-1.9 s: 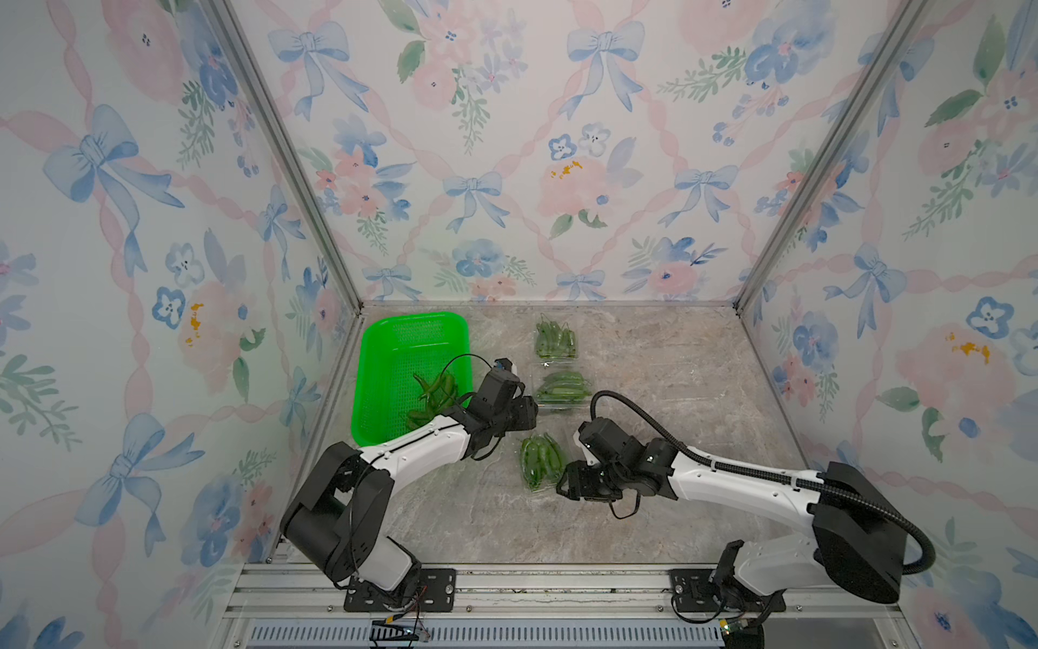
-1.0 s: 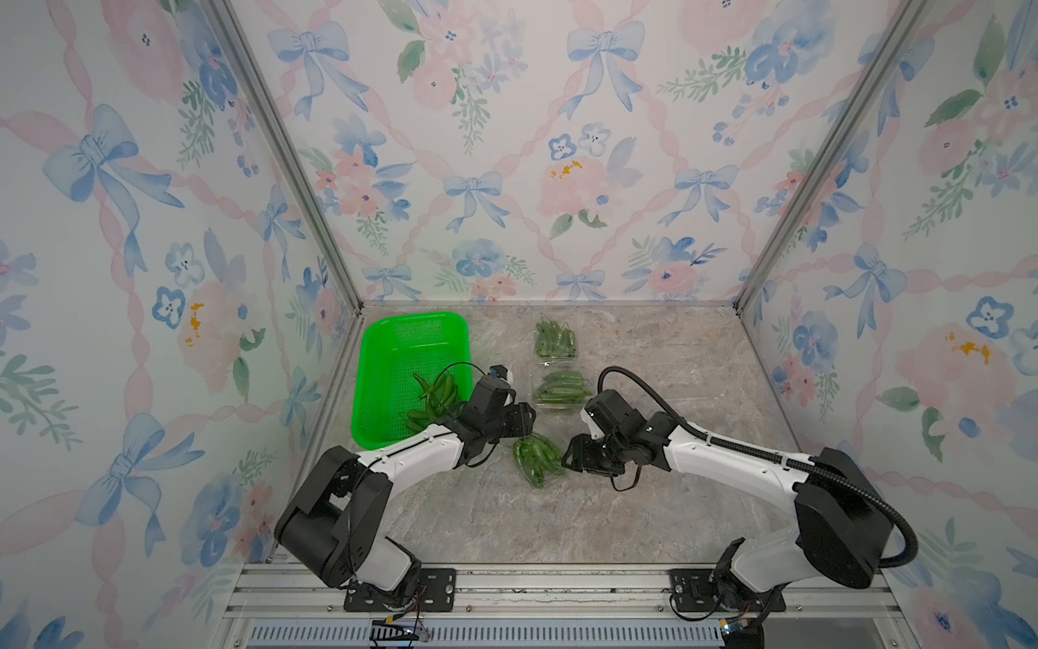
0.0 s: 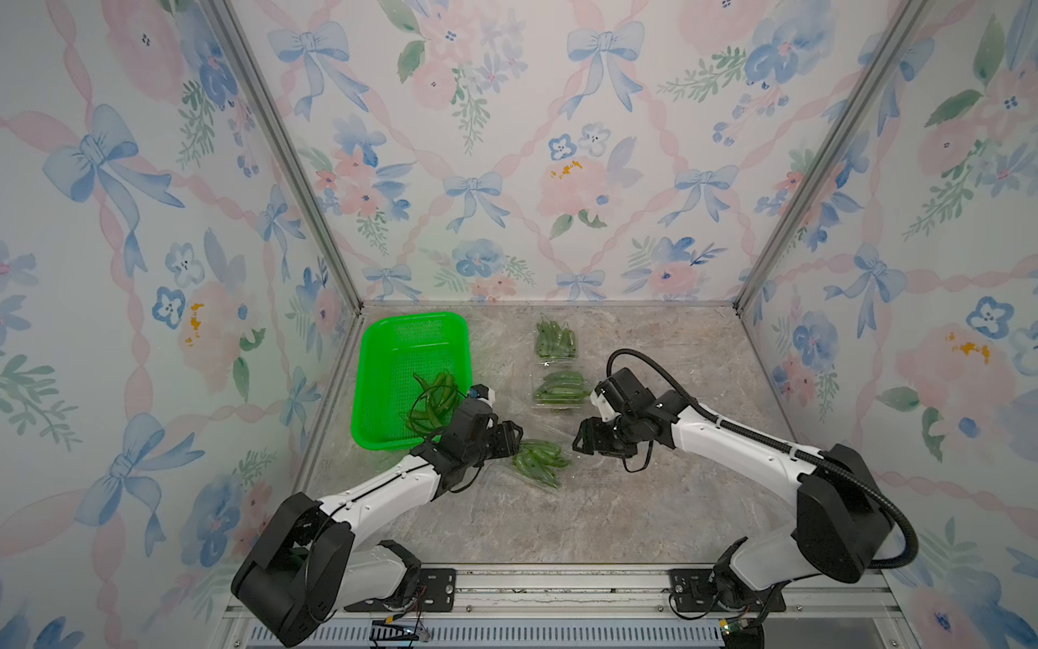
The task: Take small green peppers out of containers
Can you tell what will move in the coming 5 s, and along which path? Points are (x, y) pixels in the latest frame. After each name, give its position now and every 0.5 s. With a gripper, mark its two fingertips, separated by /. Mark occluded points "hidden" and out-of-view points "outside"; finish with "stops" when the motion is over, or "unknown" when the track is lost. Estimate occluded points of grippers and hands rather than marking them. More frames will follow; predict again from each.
robot's left gripper: (502, 435)/(522, 432) (493, 421)/(512, 416) (504, 484)/(519, 476) (495, 498)/(510, 489) (500, 495)/(513, 486) (498, 487)/(510, 478) stops
robot's right gripper: (575, 447)/(598, 449) (580, 418)/(602, 419) (561, 413)/(580, 412) (556, 418)/(575, 417) (556, 419)/(575, 417) (555, 420)/(573, 418) (554, 421)/(572, 420) stops

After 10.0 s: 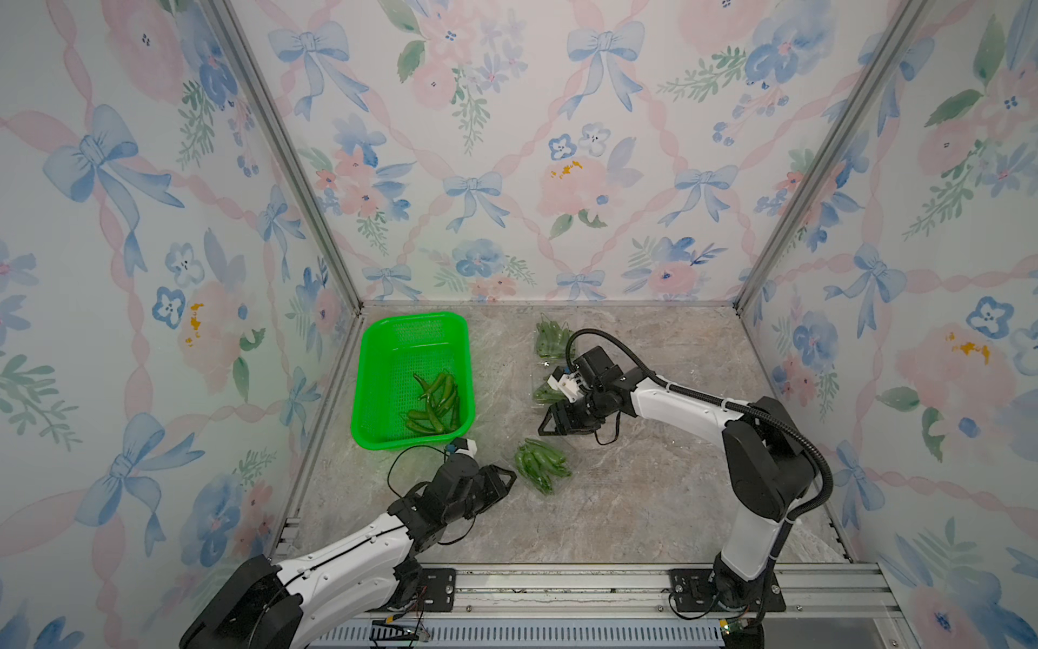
robot's left gripper: (505, 485)/(515, 477) (504, 483)/(515, 475) (504, 480)/(514, 472) (503, 474)/(513, 466) (507, 469)/(515, 462) (511, 464)/(514, 461) (514, 458)/(514, 458) (514, 458)/(514, 457) stops
robot's right gripper: (540, 433)/(557, 432) (540, 434)/(557, 433) (540, 436)/(556, 435) (537, 441)/(554, 440) (536, 442)/(552, 441) (536, 442)/(553, 441) (556, 428)/(578, 428) (563, 432)/(584, 424) (535, 464)/(552, 450) (527, 468)/(544, 454) (521, 470)/(539, 457)

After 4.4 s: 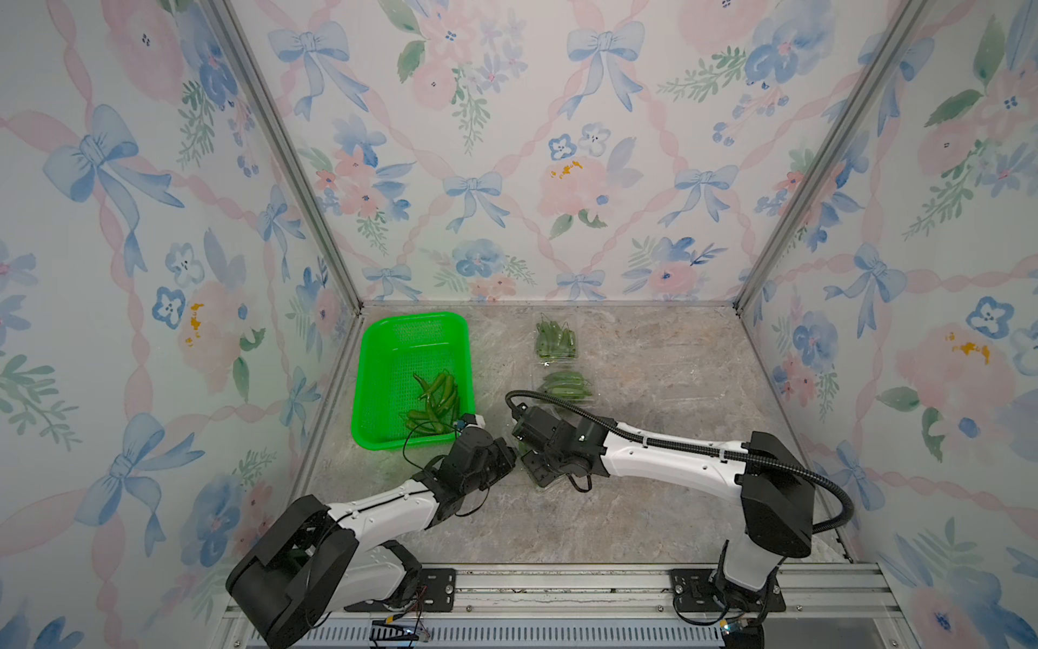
clear plastic clamshell container: (539, 456) hidden hidden hidden hidden (543, 449) (546, 446) (551, 446) (555, 448) (559, 451) (563, 454)
robot's right gripper: (529, 467)/(547, 453) (521, 468)/(539, 454) (523, 465)/(538, 454) (525, 463)/(536, 455) (532, 460)/(534, 458) (543, 442)/(543, 442) (553, 429)/(554, 428) (560, 415)/(565, 414) (579, 416)/(598, 414) (619, 407)/(645, 408) (615, 410)/(639, 411)

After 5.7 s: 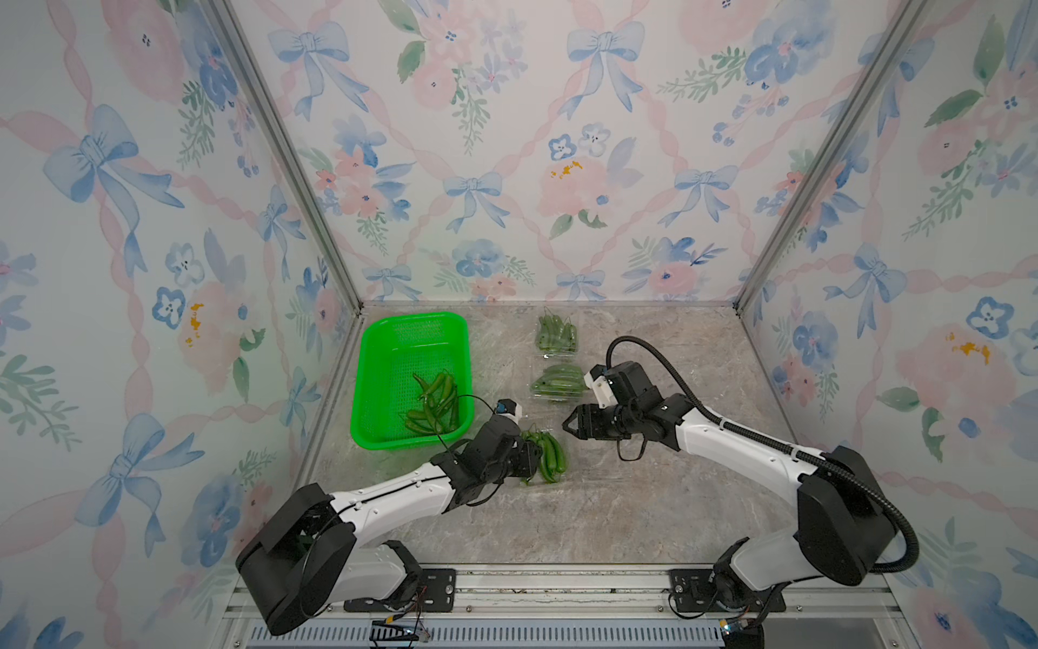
small green pepper: (534, 454) (534, 454) (534, 454) (534, 454) (513, 433) (492, 413) (469, 398) (440, 406) (428, 411) hidden hidden
small green pepper: (524, 454) (524, 454) (524, 454) (525, 454) (505, 439) (484, 423) (461, 412) (431, 418) (418, 421) hidden hidden
robot's left gripper: (528, 451)/(542, 451) (525, 447)/(538, 447) (526, 441)/(538, 442) (530, 441)/(537, 441) (534, 429)/(540, 429) (508, 409)/(513, 409) (448, 376)/(453, 374) (424, 383)/(428, 380) (414, 390)/(429, 380) (490, 386)/(508, 381) (492, 418)/(510, 413)
robot's right gripper: (564, 426)/(584, 428) (561, 421)/(581, 422) (563, 420)/(583, 421) (566, 418)/(585, 420) (566, 416)/(585, 417) (567, 412)/(586, 413) (557, 405)/(576, 406) (544, 403)/(562, 403) (535, 414)/(554, 414) (538, 426)/(556, 424) (535, 441)/(549, 439)

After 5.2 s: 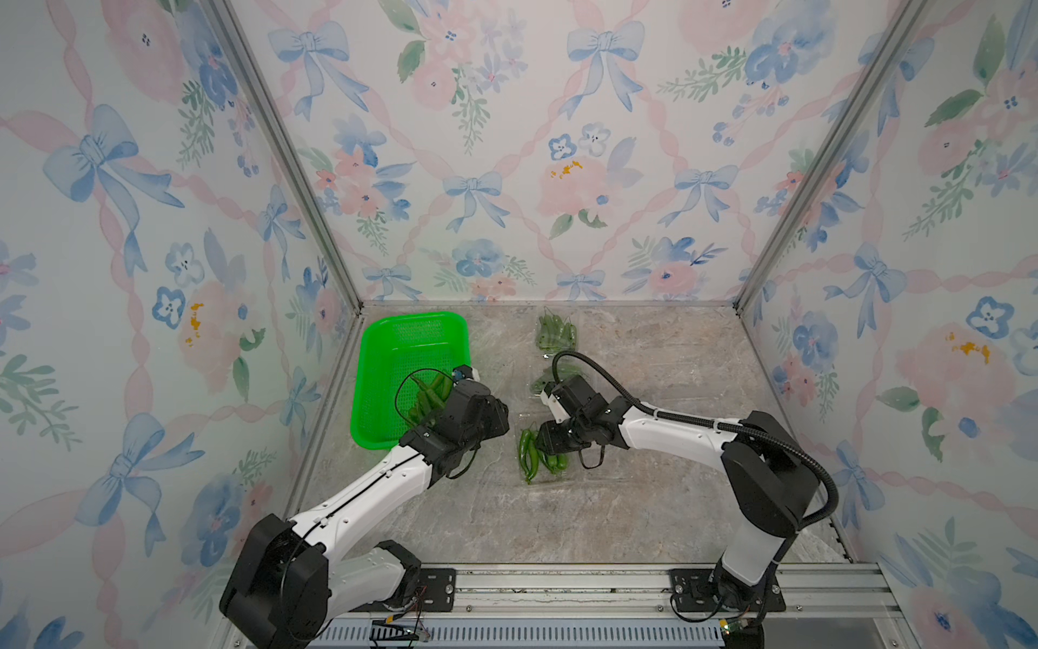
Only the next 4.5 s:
small green pepper: (524, 453) (519, 452) (519, 453) (518, 453) (518, 454) (518, 455) (520, 450) (501, 418) (457, 386) (452, 406)
small green pepper: (540, 449) (537, 448) (537, 449) (536, 450) (536, 451) (536, 450) (538, 446) (521, 420) (472, 388) (441, 404)
robot's left gripper: (489, 415)/(507, 409) (478, 419)/(496, 413) (475, 421)/(493, 414) (473, 420)/(491, 413) (472, 421)/(490, 413) (471, 421)/(489, 413) (465, 417)/(483, 409) (434, 393)/(451, 383) (386, 387)/(398, 373) (401, 399)/(414, 386)
robot's right gripper: (535, 446)/(549, 443) (532, 440)/(546, 437) (527, 434)/(541, 431) (527, 438)/(541, 434) (525, 436)/(535, 433) (524, 438)/(530, 437) (527, 428)/(532, 427) (510, 399)/(515, 397) (441, 361)/(445, 360) (432, 378)/(443, 375)

